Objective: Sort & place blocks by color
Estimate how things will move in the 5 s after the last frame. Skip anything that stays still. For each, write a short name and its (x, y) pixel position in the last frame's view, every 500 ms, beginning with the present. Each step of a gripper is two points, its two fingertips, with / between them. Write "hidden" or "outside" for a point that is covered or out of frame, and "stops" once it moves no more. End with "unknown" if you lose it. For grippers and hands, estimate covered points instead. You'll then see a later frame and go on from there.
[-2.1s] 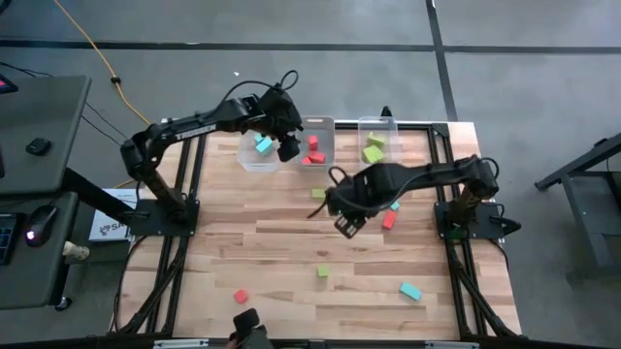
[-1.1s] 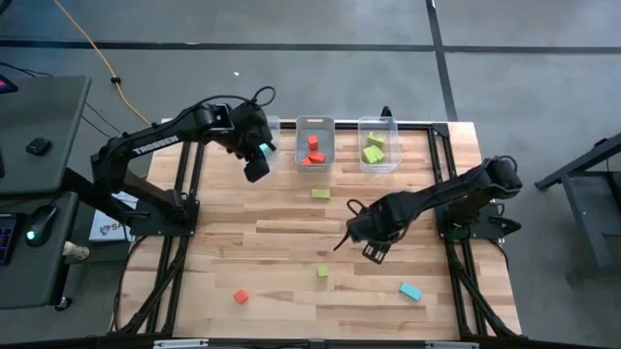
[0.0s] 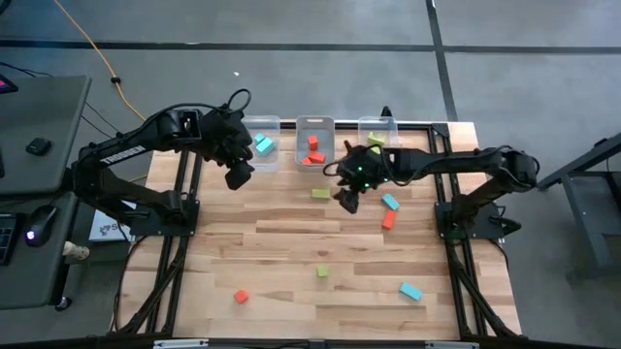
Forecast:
green block: (320, 194) (320, 194) (320, 194) (320, 194) (321, 193) (321, 194) (318, 178) (340, 130) hidden (380, 121) hidden
robot's left gripper: (249, 158)/(254, 169) (250, 156)/(254, 167) (250, 155)/(254, 166) (251, 155)/(254, 166) (251, 154)/(254, 166) (252, 153)/(255, 165) (254, 142)/(257, 154) (259, 129)/(263, 141) (263, 124)/(267, 136) (259, 121)/(265, 131) (259, 121)/(265, 131)
robot's right gripper: (333, 198)/(337, 187) (321, 198)/(323, 185) (318, 197)/(321, 185) (319, 200)/(321, 188) (320, 199)/(323, 189) (321, 200)/(323, 194) (317, 186)/(320, 180) (337, 135)/(342, 131) (365, 120)/(370, 116) (377, 127)/(382, 125) (373, 143)/(378, 141)

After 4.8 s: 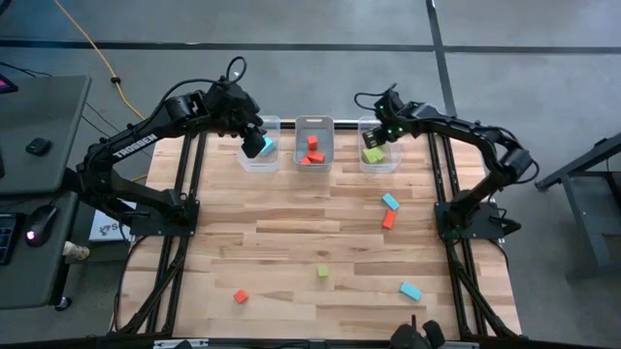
robot's left gripper: (259, 121)/(265, 131) (259, 121)/(265, 131) (259, 121)/(265, 131) (259, 121)/(265, 131) (259, 121)/(265, 131) (258, 124)/(265, 132) (248, 133)/(257, 141) (241, 156)/(251, 166) (245, 197)/(253, 210) (242, 237)/(249, 253) (241, 261)/(250, 275)
robot's right gripper: (375, 139)/(380, 136) (373, 149)/(378, 147) (374, 153)/(379, 151) (374, 154)/(380, 151) (373, 154)/(380, 151) (373, 148)/(380, 145) (370, 144)/(377, 141) (365, 149)/(372, 146) (357, 167)/(363, 162) (354, 174)/(360, 170) (354, 175)/(360, 170)

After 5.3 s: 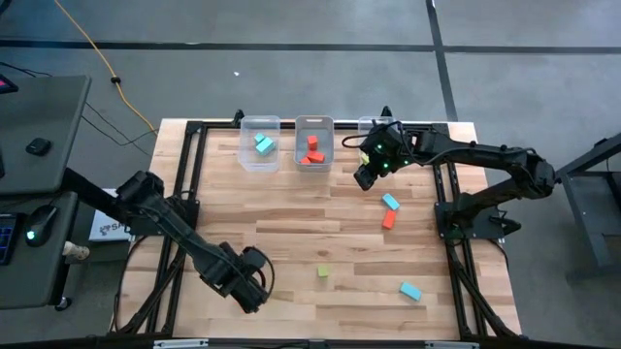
robot's left gripper: (239, 273)/(248, 286) (235, 289)/(243, 301) (231, 295)/(240, 308) (230, 288)/(237, 301) (217, 270)/(221, 285) (205, 255)/(213, 268) (229, 275)/(237, 286) (233, 288)/(242, 300) stops

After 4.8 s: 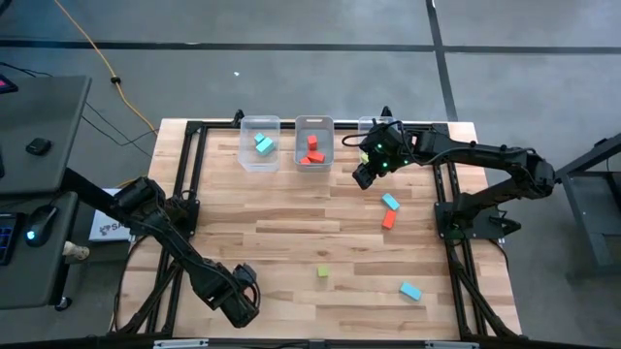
red cube: (242, 296) (242, 295) hidden hidden hidden (291, 206) (301, 171) (310, 130) (311, 124) (309, 141) (308, 150)
robot's left gripper: (234, 293)/(241, 303) (235, 293)/(242, 302) (236, 293)/(241, 301) (239, 293)/(241, 296) (259, 263)/(261, 267) (284, 218)/(285, 221) (299, 171)/(301, 174) (309, 132)/(311, 135) (309, 125)/(311, 128) (304, 143)/(306, 145) (306, 154)/(308, 156)
robot's right gripper: (353, 176)/(358, 171) (353, 176)/(358, 171) (352, 176)/(358, 171) (352, 175)/(358, 171) (352, 174)/(358, 170) (354, 169)/(360, 165) (353, 167)/(359, 162) (353, 159)/(361, 155) stops

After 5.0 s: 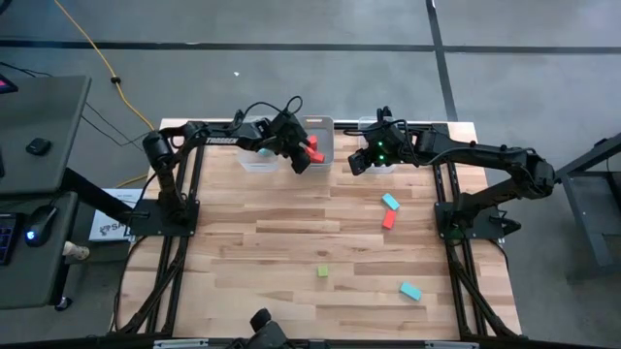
robot's left gripper: (306, 154)/(308, 156) (307, 156)/(309, 159) (304, 153)/(308, 158) (304, 149)/(308, 155) (305, 136)/(309, 143) (300, 124)/(304, 132) (285, 124)/(289, 131) stops
robot's right gripper: (351, 157)/(358, 153) (351, 157)/(358, 153) (351, 157)/(358, 153) (349, 159)/(356, 156) (348, 180)/(355, 176) (368, 200)/(375, 196) (379, 203)/(388, 197) (389, 198)/(402, 189) (385, 203)/(398, 195) (387, 206)/(399, 199) (388, 208)/(400, 201)

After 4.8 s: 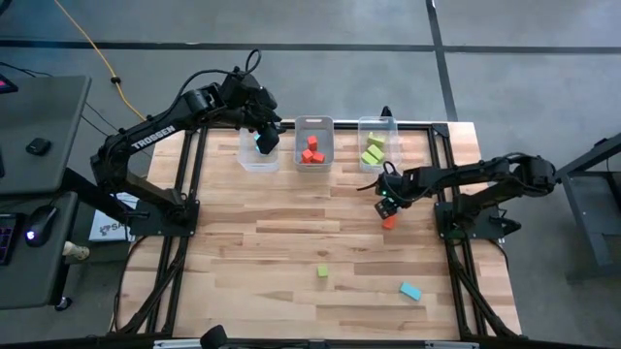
blue block: (390, 202) (390, 202) (378, 193) (364, 175) (348, 152) (340, 162) (334, 177) (332, 184) stops
robot's left gripper: (281, 121)/(285, 129) (281, 121)/(285, 129) (281, 121)/(285, 129) (281, 122)/(286, 128) (292, 126)/(297, 130) (301, 138)/(305, 143) (305, 161)/(308, 166) (316, 178)/(321, 182) (324, 177)/(328, 180) (324, 181)/(328, 184) (325, 182)/(328, 183)
robot's right gripper: (387, 207)/(399, 200) (389, 207)/(398, 202) (386, 205)/(391, 202) (359, 183)/(363, 180) (346, 157)/(350, 152) (337, 169)/(341, 163) (332, 186)/(335, 180) (330, 189)/(332, 182) (335, 190)/(337, 184) (330, 192)/(332, 185) (328, 189)/(331, 183)

